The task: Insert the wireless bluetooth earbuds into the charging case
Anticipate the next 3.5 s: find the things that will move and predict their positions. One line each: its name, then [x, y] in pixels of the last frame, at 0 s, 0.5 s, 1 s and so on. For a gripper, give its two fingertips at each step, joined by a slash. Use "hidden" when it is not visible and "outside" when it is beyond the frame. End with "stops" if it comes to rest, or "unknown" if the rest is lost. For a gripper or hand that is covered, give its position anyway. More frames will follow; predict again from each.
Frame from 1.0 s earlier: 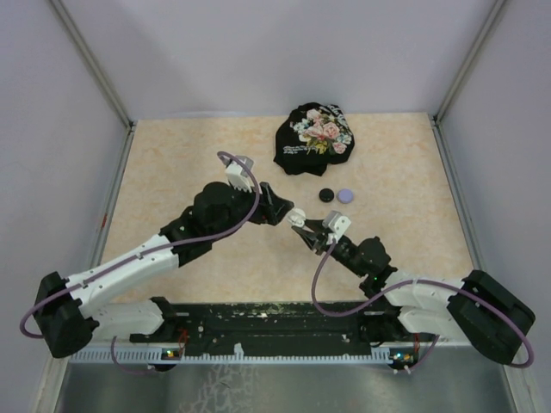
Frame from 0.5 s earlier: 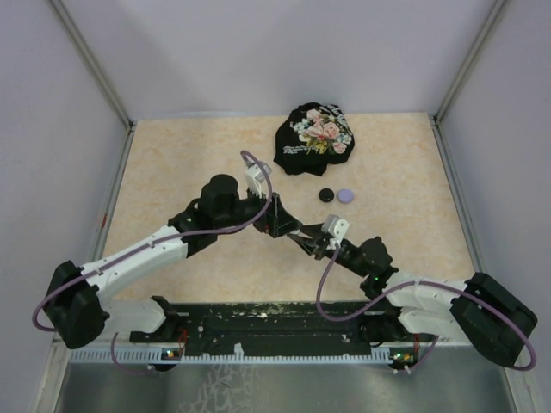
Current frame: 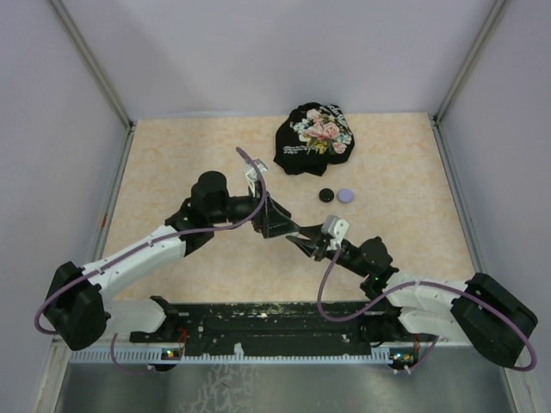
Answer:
white round charging case: [293, 232] [289, 227] [308, 223] [326, 219] [333, 212] stops
robot's left gripper: [292, 216]/[300, 227] [270, 205]/[284, 217] [203, 195]/[233, 201] [181, 204]/[213, 208] [174, 202]/[206, 205] [169, 202]/[201, 203] [157, 210]/[188, 209] [160, 217]/[188, 217]
robot's right gripper: [287, 233]/[290, 228] [285, 230]/[289, 225] [300, 227]/[304, 224] [325, 227]/[329, 228] [327, 210]/[339, 213] [339, 198]/[364, 205] [366, 209]/[395, 211] [373, 213]/[405, 212]

